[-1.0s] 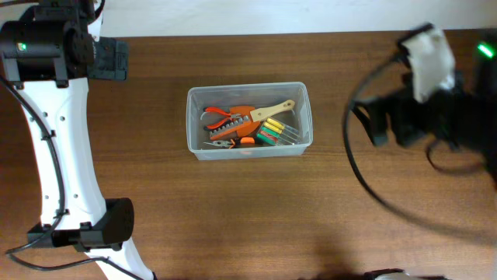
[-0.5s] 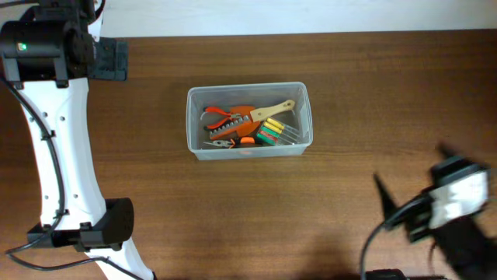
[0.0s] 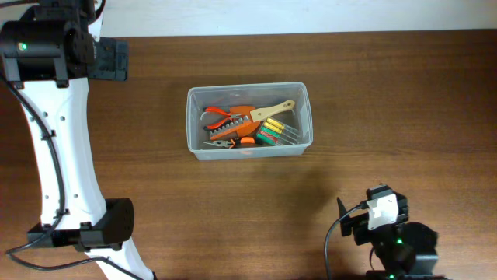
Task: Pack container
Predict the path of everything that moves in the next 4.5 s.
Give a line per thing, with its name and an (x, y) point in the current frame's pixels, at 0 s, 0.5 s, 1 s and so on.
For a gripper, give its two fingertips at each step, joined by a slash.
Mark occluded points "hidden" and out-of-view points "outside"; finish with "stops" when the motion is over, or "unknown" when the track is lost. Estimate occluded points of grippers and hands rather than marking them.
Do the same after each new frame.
robot's left gripper: (68, 56)/(122, 62) (68, 56)/(122, 62) (68, 56)/(122, 62) (73, 63)/(130, 71) (86, 121)/(145, 125) (116, 188)/(160, 185) (125, 193)/(166, 190) stops

